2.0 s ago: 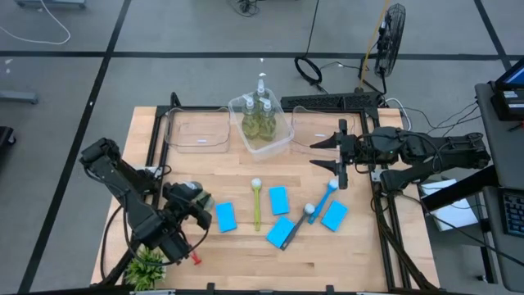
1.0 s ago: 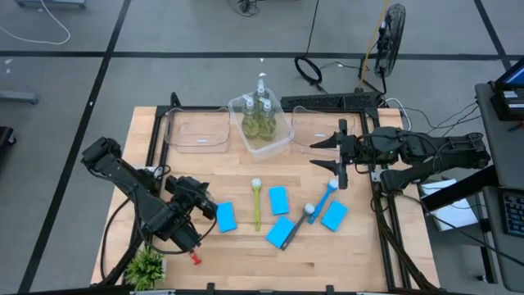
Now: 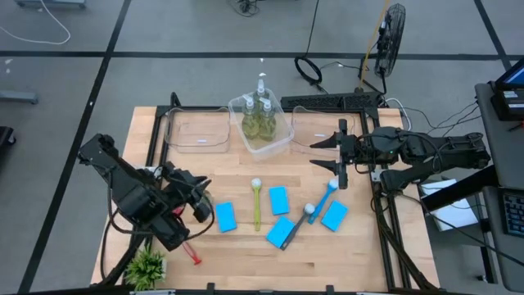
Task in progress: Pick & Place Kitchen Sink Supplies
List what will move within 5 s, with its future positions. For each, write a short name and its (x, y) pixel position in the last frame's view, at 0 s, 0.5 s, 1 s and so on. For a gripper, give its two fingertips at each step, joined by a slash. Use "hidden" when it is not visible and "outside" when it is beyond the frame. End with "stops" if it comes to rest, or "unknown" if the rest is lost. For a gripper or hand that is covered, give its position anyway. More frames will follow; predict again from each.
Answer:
robot's left gripper: (208, 176)/(211, 179) (197, 196)/(201, 200) (191, 202)/(199, 206) (188, 214)/(193, 216) (187, 217)/(192, 219) (188, 216)/(193, 218) (185, 215)/(195, 219) (192, 207)/(206, 213) (190, 201)/(204, 209) (192, 197)/(206, 207) (192, 191)/(206, 199)

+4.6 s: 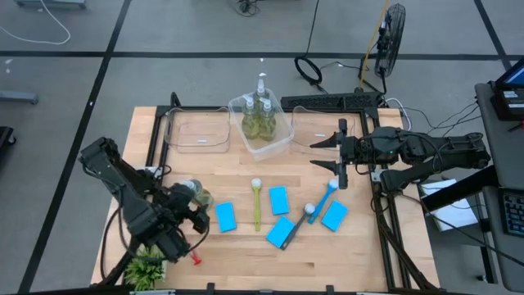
soap pump bottle: (199, 194) (199, 192) (198, 189) (196, 186) (195, 185) stops
robot's left gripper: (192, 195)/(206, 204) (192, 191)/(206, 199) (194, 175)/(207, 186) (192, 173)/(206, 182) (191, 176)/(204, 184) (193, 171)/(207, 181) (194, 169)/(207, 179) (195, 166)/(209, 174) (197, 157)/(211, 166) (192, 154)/(205, 163) (189, 155)/(201, 164)

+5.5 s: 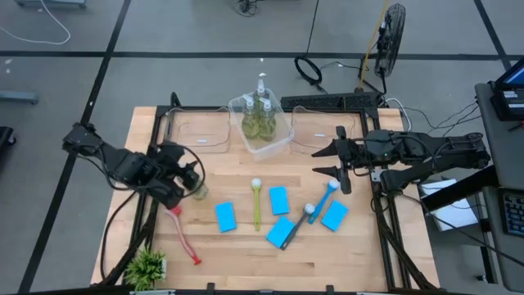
soap pump bottle: (192, 184) (192, 184) (192, 184) (194, 185) (196, 185) (195, 185) (194, 185) (194, 184) (193, 182) (197, 174) (218, 145)
robot's left gripper: (185, 152)/(197, 161) (177, 152)/(189, 160) (176, 157)/(187, 165) (178, 162)/(189, 169) (183, 166)/(195, 175) (189, 168)/(201, 177) (190, 167)/(202, 176) (190, 167)/(202, 175) (194, 167)/(199, 170) (196, 158)/(202, 162) (207, 126)/(213, 129)

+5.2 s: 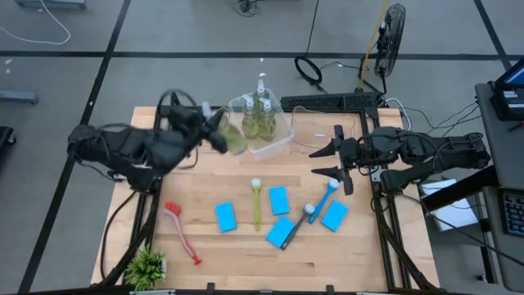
soap pump bottle: (227, 133) (252, 121) (254, 123) (255, 126) (254, 130) stops
robot's left gripper: (216, 104)/(223, 107) (249, 86)/(255, 89) (259, 95)/(265, 98) (254, 108)/(260, 110) (249, 114)/(257, 116) (251, 113)/(260, 117) (242, 106)/(260, 115) (236, 152)/(250, 165) (216, 204)/(230, 209) (209, 210)/(223, 212) (190, 228)/(203, 228)
robot's right gripper: (311, 170)/(310, 157) (307, 170)/(306, 157) (300, 174)/(298, 161) (299, 174)/(297, 161) (299, 174)/(297, 161) (299, 174)/(297, 162) (299, 175)/(298, 162) (306, 177)/(304, 164) (315, 175)/(313, 162) stops

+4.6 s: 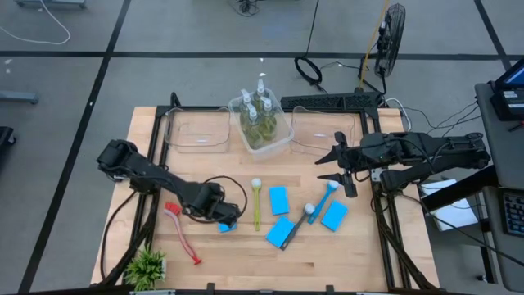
red dish brush: (181, 232) (181, 232) (181, 232) (181, 232) (184, 229) (198, 215) (220, 192) (248, 158) (258, 148) (261, 144) (262, 141)
robot's left gripper: (206, 212)/(219, 214) (185, 233)/(198, 232) (176, 242)/(189, 240) (171, 236)/(183, 235) (178, 237)/(187, 236) (186, 233)/(188, 233) (222, 197)/(224, 197) (258, 162)/(260, 163) (266, 153)/(267, 155) (268, 148)/(270, 149) (270, 145)/(271, 146)
robot's right gripper: (318, 176)/(316, 164) (318, 176)/(316, 164) (318, 176)/(316, 164) (318, 177)/(316, 164) (317, 176)/(315, 164) (315, 175)/(313, 162) (311, 184)/(308, 172) (292, 194)/(288, 181) (274, 182)/(272, 165) (269, 176)/(268, 161) (268, 169)/(268, 161)

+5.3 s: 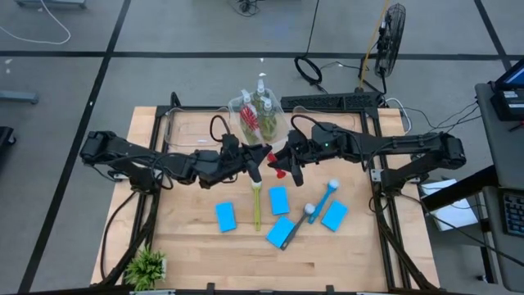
red dish brush: (262, 140) (264, 134) (295, 122) (325, 109) (329, 122) (331, 132) (328, 128) stops
robot's left gripper: (270, 144)/(271, 145) (266, 144)/(273, 151) (260, 146)/(269, 155) (259, 145)/(268, 155) (256, 146)/(265, 156) (256, 145)/(265, 155) (257, 147)/(266, 157) (258, 148)/(266, 158) stops
robot's right gripper: (268, 164)/(268, 161) (272, 155)/(273, 151) (313, 126)/(315, 123) (341, 126)/(343, 123) (356, 137)/(358, 134) (359, 131)/(359, 127) (347, 120)/(346, 116) (345, 119)/(345, 115) (341, 122)/(340, 117) (339, 124)/(338, 118) (341, 117)/(342, 109)

